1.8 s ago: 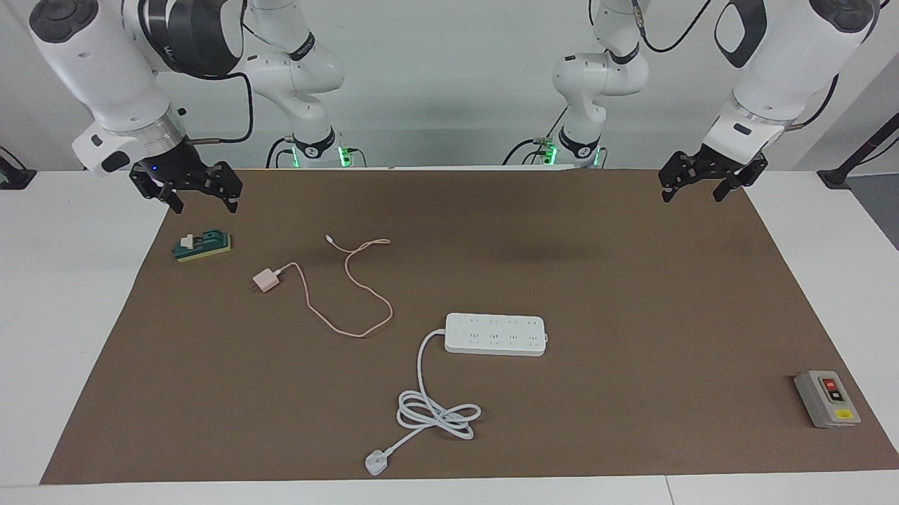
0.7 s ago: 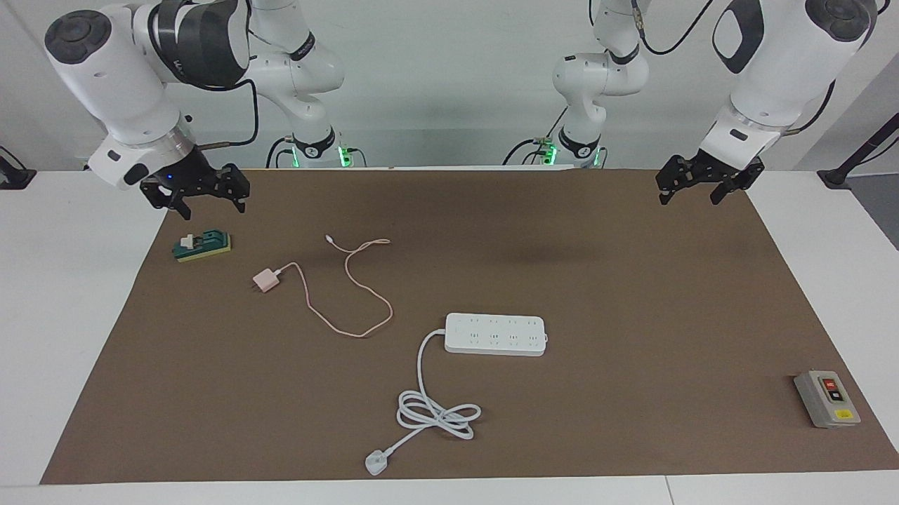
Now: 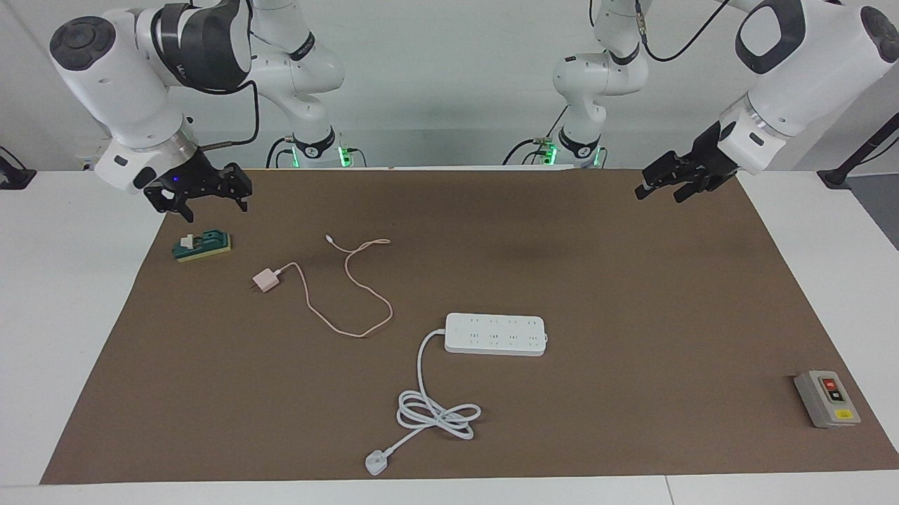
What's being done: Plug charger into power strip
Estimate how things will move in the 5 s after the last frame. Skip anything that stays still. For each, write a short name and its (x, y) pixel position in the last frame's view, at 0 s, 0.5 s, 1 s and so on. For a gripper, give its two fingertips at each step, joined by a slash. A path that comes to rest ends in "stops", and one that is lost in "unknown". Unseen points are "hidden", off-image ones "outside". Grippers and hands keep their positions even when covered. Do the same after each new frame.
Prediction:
robot's left gripper: (642, 195)/(677, 198) (613, 175)/(638, 189) (623, 220)/(631, 242) (609, 252)/(603, 276) (600, 252)/(592, 281) (591, 252)/(580, 281) (581, 240)/(571, 270) (573, 212)/(564, 244) (567, 198)/(559, 229) (568, 195)/(558, 223) (561, 198)/(551, 225)
robot's right gripper: (193, 218)/(243, 208) (193, 219)/(243, 207) (194, 224)/(243, 210) (195, 224)/(244, 211) (206, 219)/(247, 228) (215, 225)/(241, 245) (227, 225)/(243, 252) (244, 230)/(256, 260) (244, 249)/(252, 280) (244, 255)/(260, 282) (239, 258)/(262, 279)

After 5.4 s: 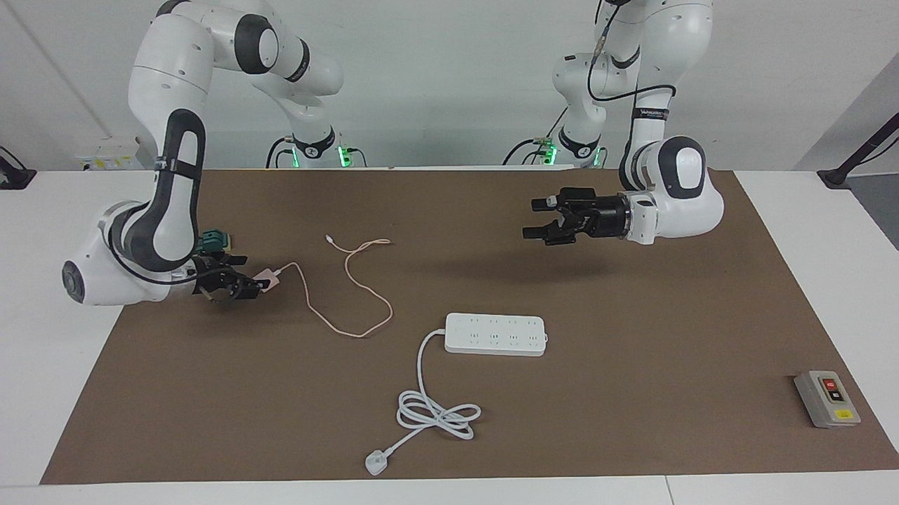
pink charger with cable: (265, 281) (265, 281) (265, 281) (265, 281) (265, 281) (265, 280) (266, 279) (267, 279) (278, 282) (304, 284) (350, 283)
robot's left gripper: (536, 207)/(526, 233) (526, 215)/(516, 241) (509, 222)/(501, 247) (509, 222)/(502, 248) (509, 224)/(501, 250) stops
robot's right gripper: (246, 262)/(267, 283) (243, 268)/(262, 291) (250, 271)/(269, 294) (251, 272)/(270, 295) (253, 271)/(272, 294) (256, 272)/(274, 293) (262, 275)/(274, 288) (265, 276)/(274, 287) (270, 279)/(279, 291) (304, 278)/(310, 293) (353, 277)/(357, 295)

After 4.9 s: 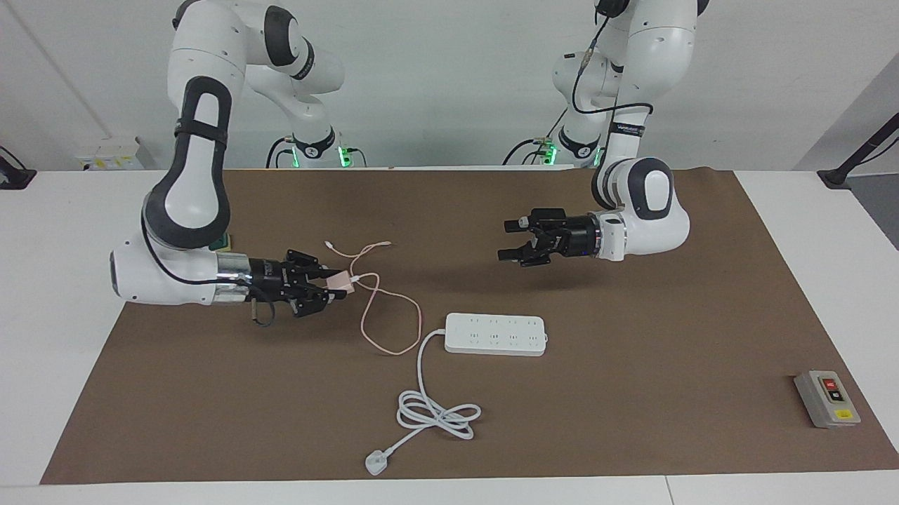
pink charger with cable: (340, 282) (383, 288) (427, 280) (461, 271) (481, 266) (489, 264) stops
robot's left gripper: (508, 228)/(501, 255) (509, 228)/(502, 256) (507, 232)/(501, 259) (502, 234)/(498, 261) (497, 237)/(495, 265) (495, 243)/(494, 271) (494, 252)/(494, 280) (498, 253)/(497, 281) (498, 254)/(498, 283) (498, 257)/(497, 285) (497, 264)/(497, 283)
robot's right gripper: (340, 276)/(345, 293) (385, 279)/(388, 299) (431, 273)/(434, 292) (461, 261)/(464, 281) (484, 258)/(488, 277) stops

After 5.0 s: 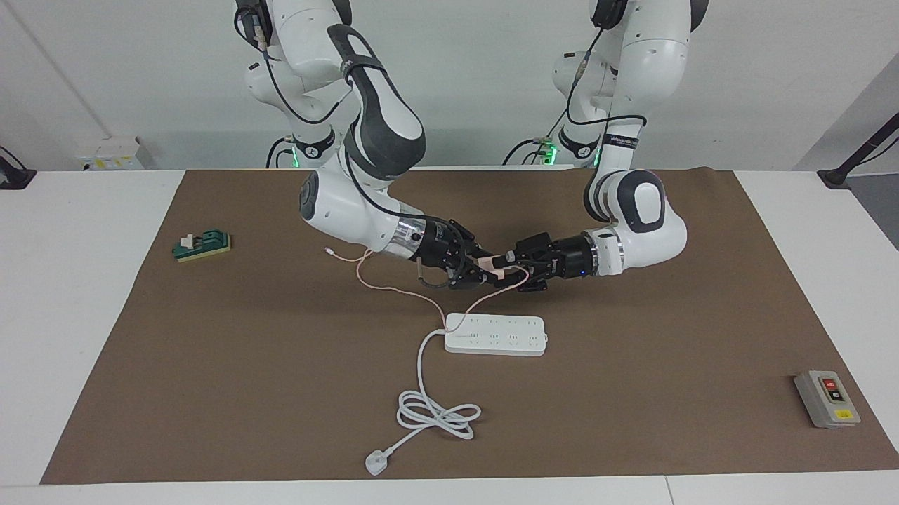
pink charger with cable: (492, 267) (492, 267) (492, 267) (492, 267) (498, 270) (549, 279) (604, 277) (640, 250) (658, 229) (660, 229) (682, 232)
robot's left gripper: (497, 264)/(497, 283) (496, 268)/(496, 281) (496, 270)/(496, 280) (496, 270)/(496, 280) (502, 272)/(503, 282) (559, 284)/(563, 295) (609, 279)/(616, 287) (645, 257)/(655, 258) (663, 235)/(673, 232) (665, 235)/(675, 231) (689, 238)/(699, 232)
robot's right gripper: (490, 259)/(494, 278) (490, 259)/(493, 278) (490, 259)/(494, 278) (489, 259)/(493, 279) (474, 255)/(481, 292) (435, 259)/(451, 289) (342, 230)/(366, 255) (270, 197)/(304, 216) (218, 189)/(258, 200) (212, 185)/(255, 194) (196, 178)/(245, 182)

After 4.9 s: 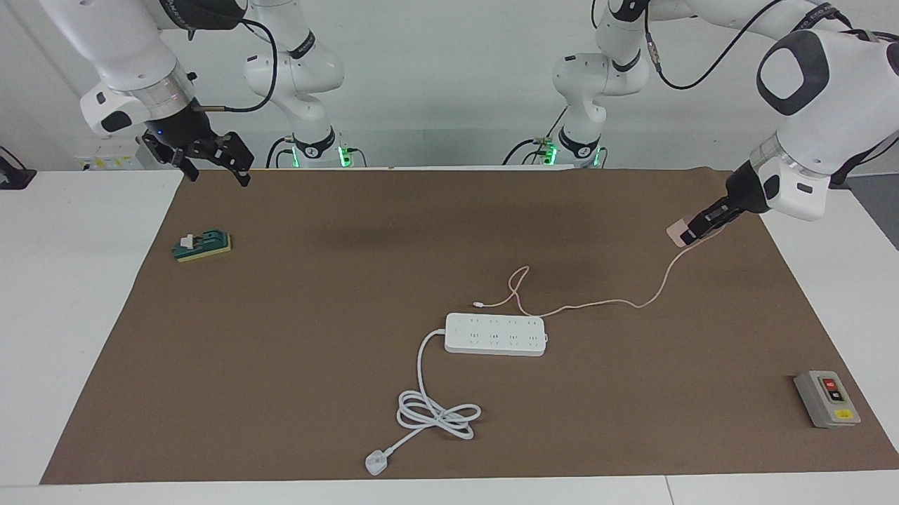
pink charger with cable: (681, 233) (684, 228) (684, 228) (693, 219) (670, 235) (620, 277) (597, 294) (584, 292) (569, 294) (555, 294) (544, 296)
robot's left gripper: (688, 239)/(697, 233) (694, 235)/(698, 225) (695, 236)/(697, 225) (705, 226)/(704, 214) (699, 240)/(694, 227) (629, 283)/(626, 269) (610, 306)/(607, 293) (591, 296)/(588, 284) (576, 301)/(573, 289) (559, 298)/(558, 286) (547, 298)/(546, 286)

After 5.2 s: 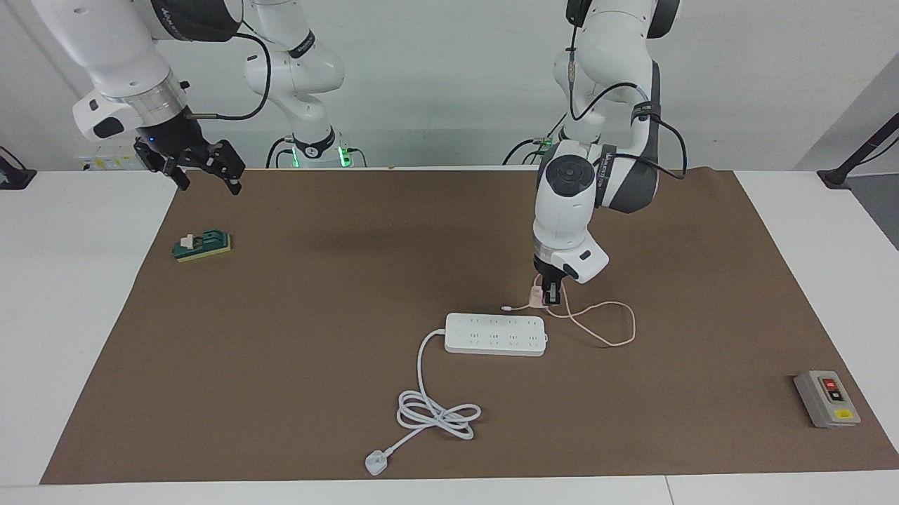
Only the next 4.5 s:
pink charger with cable: (539, 297) (541, 305) (536, 310) (531, 313) stops
robot's left gripper: (548, 303)/(548, 292) (551, 315)/(550, 303) (545, 317)/(545, 305) (540, 321)/(539, 309) stops

